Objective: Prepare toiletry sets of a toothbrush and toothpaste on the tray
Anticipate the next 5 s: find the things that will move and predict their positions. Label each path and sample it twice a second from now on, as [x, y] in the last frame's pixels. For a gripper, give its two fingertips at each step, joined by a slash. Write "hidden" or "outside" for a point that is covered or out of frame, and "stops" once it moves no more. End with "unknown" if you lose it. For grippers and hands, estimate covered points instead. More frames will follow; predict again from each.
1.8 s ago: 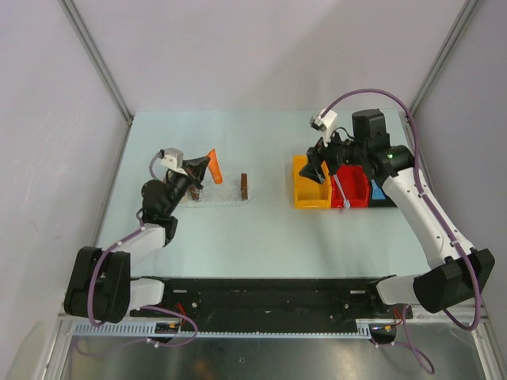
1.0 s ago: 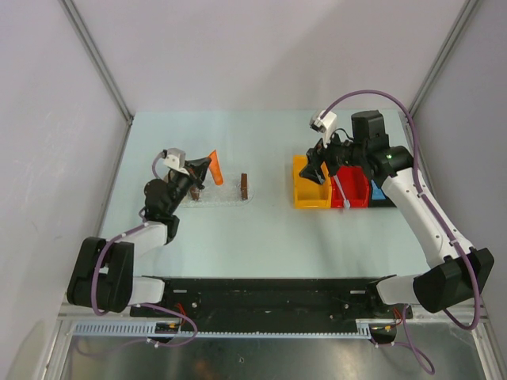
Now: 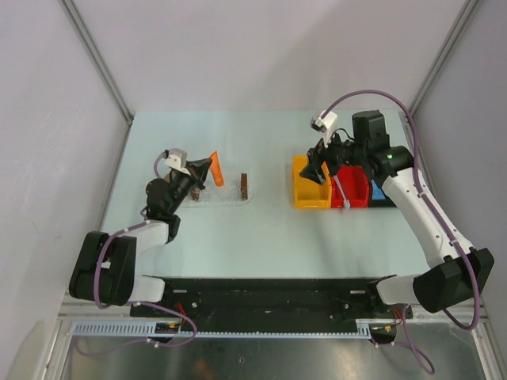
orange toothpaste tube: [216, 169] [216, 169] [217, 172] [217, 173] [217, 174] [218, 176] stops
robot's left gripper: [210, 159]/[210, 159] [210, 159]/[210, 159] [211, 163]/[211, 163] [211, 163]/[211, 163] [212, 165]/[212, 165] [212, 167]/[214, 167] [210, 166]/[218, 169] [205, 163]/[223, 170] [200, 158]/[221, 167] [201, 145]/[223, 158] [204, 149]/[224, 162]
robot's right gripper: [301, 173]/[312, 157] [301, 173]/[313, 157] [301, 175]/[313, 158] [301, 175]/[312, 159] [301, 174]/[313, 158] [301, 175]/[313, 158] [302, 176]/[313, 160] [306, 175]/[318, 160] [327, 165]/[344, 154] [361, 165]/[379, 162] [377, 174]/[392, 174]

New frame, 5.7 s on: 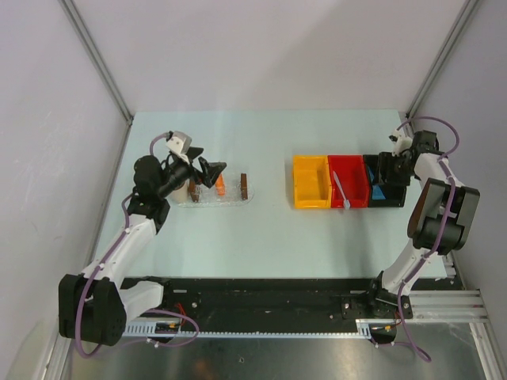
blue toothpaste tube: [375, 184] [375, 184] [376, 184] [377, 182] [379, 172] [362, 163] [312, 165] [292, 173] [288, 176] [285, 179] [283, 178]
robot's left gripper: [204, 150]/[225, 163] [203, 150]/[224, 163] [203, 150]/[224, 162] [203, 150]/[224, 163] [206, 146]/[227, 159] [227, 138]/[246, 160] [260, 147]/[272, 176] [273, 156]/[277, 185] [275, 156]/[277, 184] [273, 155]/[274, 178] [274, 165]/[274, 173]
robot's right gripper: [374, 183]/[387, 184] [371, 187]/[383, 188] [372, 190]/[381, 191] [373, 190]/[381, 190] [380, 180]/[387, 180] [362, 166]/[370, 165] [313, 175]/[318, 170] [294, 181]/[299, 176] [291, 185]/[295, 180] stops

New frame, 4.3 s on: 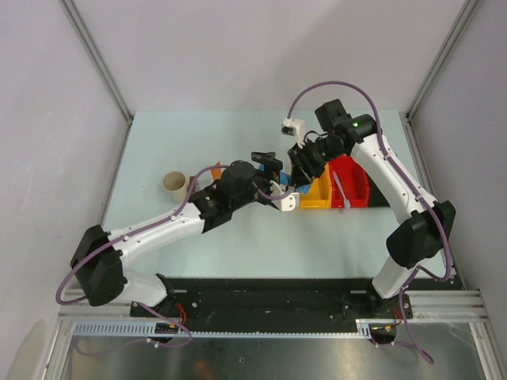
blue toothpaste tube: [285, 178] [285, 180] [277, 175] [273, 163] [270, 153] [275, 160] [274, 163] [273, 161] [274, 157] [265, 155] [251, 160]
robot's left gripper: [274, 154]/[276, 181] [274, 162]/[274, 174] [272, 165]/[273, 174] [260, 160]/[263, 169] [267, 161]/[270, 169] [274, 173]/[276, 180] [275, 176]/[276, 183] [274, 178]/[275, 186] [258, 157]/[265, 177] [210, 135]/[227, 154] [217, 146]/[230, 169]
robot's right gripper: [290, 187]/[294, 183] [291, 189]/[294, 184] [292, 187]/[298, 178] [304, 172]/[317, 157] [300, 162]/[312, 139] [288, 162]/[297, 137] [280, 160]/[284, 146] [279, 158]/[279, 158] [284, 151]/[284, 151] [271, 145]/[271, 145] [251, 154]/[251, 154]

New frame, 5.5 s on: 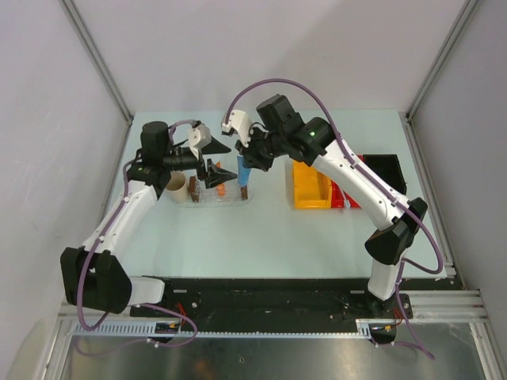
blue toothpaste tube: [244, 170] [243, 173] [242, 173] [242, 175] [240, 170] [234, 166] [228, 161] [228, 161] [228, 163] [228, 166] [228, 169]
robot's left gripper: [232, 152]/[238, 175] [243, 159]/[247, 179] [248, 168]/[249, 173] [247, 172]/[248, 175] [244, 166]/[245, 169] [236, 161]/[239, 163] [228, 156]/[231, 157] [229, 157]/[231, 158] [229, 158]/[232, 159] [228, 163]/[231, 164] [228, 164]/[230, 165]
robot's right gripper: [245, 164]/[245, 164] [244, 168]/[244, 168] [244, 166]/[244, 166] [244, 167]/[247, 160] [257, 153]/[262, 142] [265, 150]/[270, 140] [270, 150]/[275, 140] [271, 151]/[276, 141] stops

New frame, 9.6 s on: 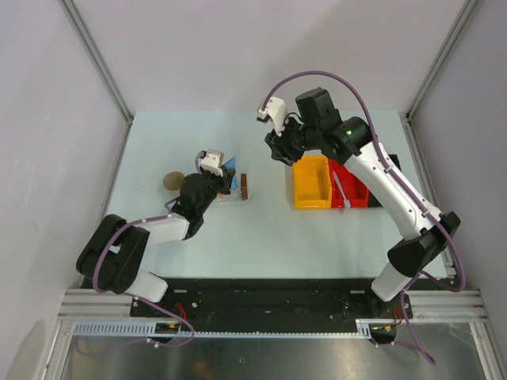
robot's left gripper: [231, 169]/[234, 169] [231, 169]/[234, 170] [230, 170]/[235, 171] [229, 169]/[237, 171] [224, 157]/[236, 161] [219, 146]/[235, 153] [211, 127]/[238, 139] [213, 133]/[239, 147] stops
robot's right gripper: [273, 156]/[278, 146] [274, 157]/[279, 148] [274, 158]/[279, 148] [275, 158]/[280, 149] [276, 157]/[281, 148] [294, 154]/[300, 145] [329, 163]/[341, 155] [339, 178]/[351, 172] [342, 181]/[354, 177] [342, 186]/[353, 182] [340, 193]/[350, 190]

